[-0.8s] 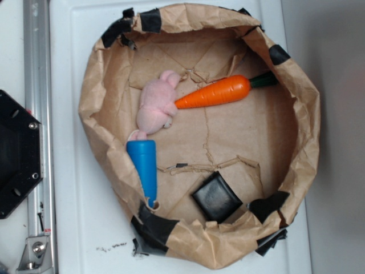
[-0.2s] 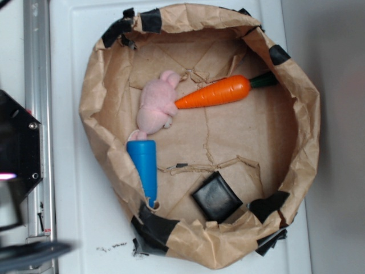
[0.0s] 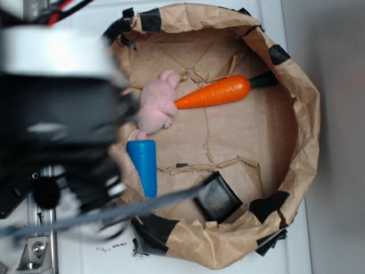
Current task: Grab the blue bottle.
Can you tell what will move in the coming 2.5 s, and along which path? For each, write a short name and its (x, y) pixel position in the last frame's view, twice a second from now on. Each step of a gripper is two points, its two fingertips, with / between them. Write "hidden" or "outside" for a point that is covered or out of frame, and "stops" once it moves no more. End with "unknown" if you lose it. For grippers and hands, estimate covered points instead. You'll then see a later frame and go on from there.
blue bottle: (143, 171) (143, 171) (143, 171) (143, 171) hidden (169, 150)
pink plush bunny: (157, 105) (157, 105) (157, 105) (157, 103) (160, 92) hidden
black robot gripper: (130, 106)/(117, 186) (163, 92)/(156, 178) (170, 94)/(169, 179) (144, 120)/(150, 190) (136, 143)/(164, 191) (157, 132)/(175, 170)

